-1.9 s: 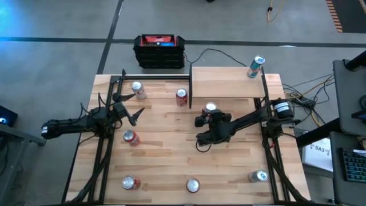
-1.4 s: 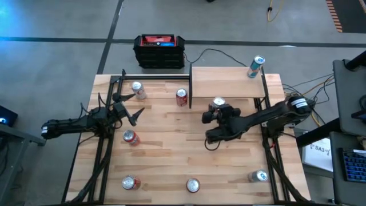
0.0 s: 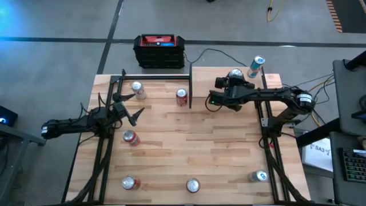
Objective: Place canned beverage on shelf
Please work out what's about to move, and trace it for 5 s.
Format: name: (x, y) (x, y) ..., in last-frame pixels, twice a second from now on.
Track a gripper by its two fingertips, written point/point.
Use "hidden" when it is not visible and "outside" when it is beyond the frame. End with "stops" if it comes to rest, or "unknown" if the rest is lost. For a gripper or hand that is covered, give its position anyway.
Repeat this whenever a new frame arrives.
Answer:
silver Diet Coke can: (233, 80) (232, 77) (232, 74) (232, 73) (232, 74) (232, 74) (233, 74) (233, 74) (235, 73) (237, 72) (239, 70)

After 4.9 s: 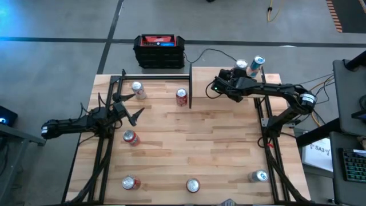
robot's right gripper: (233, 69)/(243, 72) (234, 67)/(244, 71) (233, 66)/(243, 69) (234, 65)/(244, 69) (234, 65)/(245, 69) (233, 66)/(244, 70) (228, 72)/(242, 76) (225, 90)/(239, 91) (234, 125)/(249, 123) (239, 146)/(255, 145) (249, 168)/(266, 169)

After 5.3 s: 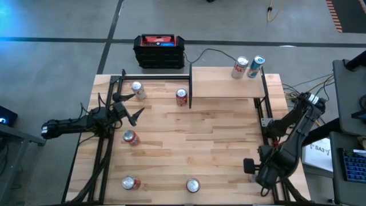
slim teal can: (257, 176) (257, 176) hidden hidden hidden hidden (238, 118) (233, 117) stops
robot's right gripper: (253, 174)/(270, 175) (250, 178)/(267, 180) (252, 179)/(265, 180) (253, 175)/(263, 176) (246, 153)/(256, 153) (238, 132)/(246, 130) (234, 120)/(242, 118) (229, 119)/(237, 117) (228, 118)/(237, 116) (228, 119)/(237, 116) (226, 118)/(239, 115)

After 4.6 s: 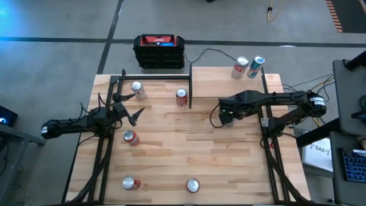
robot's right gripper: (228, 119)/(237, 115) (225, 119)/(238, 116) (223, 126)/(237, 125) (223, 124)/(237, 124) (223, 122)/(235, 122) (229, 123)/(231, 123) (230, 125)/(232, 125) (226, 121)/(238, 122) (223, 118)/(237, 118) (221, 114)/(235, 114) (223, 113)/(231, 113)

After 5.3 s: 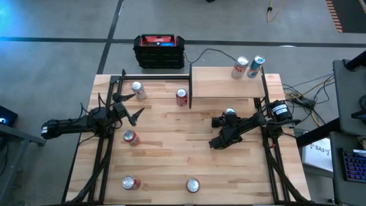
slim teal can: (228, 116) (227, 117) (237, 107) (246, 96) (251, 90) (255, 87) (255, 84) (256, 82) stops
robot's right gripper: (223, 114)/(229, 114) (222, 114)/(230, 114) (232, 105)/(239, 105) (240, 93)/(248, 93) (247, 86)/(255, 87) (252, 82)/(259, 84) (253, 79)/(261, 81) (252, 77)/(261, 80) (252, 77)/(261, 80) (252, 76)/(262, 79) (249, 80)/(261, 84)

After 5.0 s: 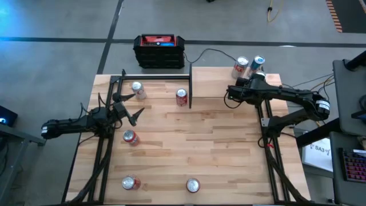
robot's right gripper: (249, 80)/(261, 84) (246, 88)/(259, 90) (247, 90)/(260, 93) (248, 90)/(261, 93) (250, 89)/(263, 93) (248, 95)/(261, 98) (228, 109)/(241, 109) (217, 126)/(229, 122) (210, 140)/(221, 136) (205, 159)/(216, 154) (202, 182)/(211, 173)

